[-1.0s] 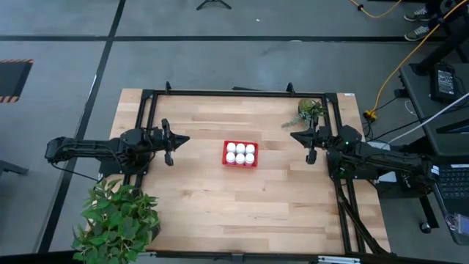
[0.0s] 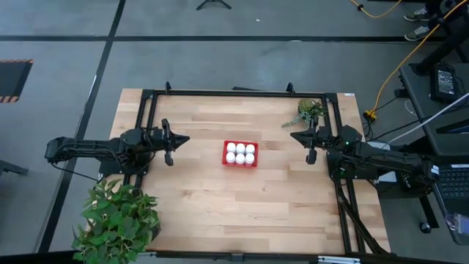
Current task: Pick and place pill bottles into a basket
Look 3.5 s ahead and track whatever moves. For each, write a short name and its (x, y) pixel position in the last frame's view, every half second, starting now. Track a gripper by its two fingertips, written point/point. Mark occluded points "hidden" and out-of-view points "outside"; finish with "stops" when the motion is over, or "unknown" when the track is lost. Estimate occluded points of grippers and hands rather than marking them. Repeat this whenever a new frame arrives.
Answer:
robot's right gripper: (291, 135)/(291, 135) (295, 142)/(295, 142) (298, 159)/(298, 159) (300, 164)/(299, 163) stops

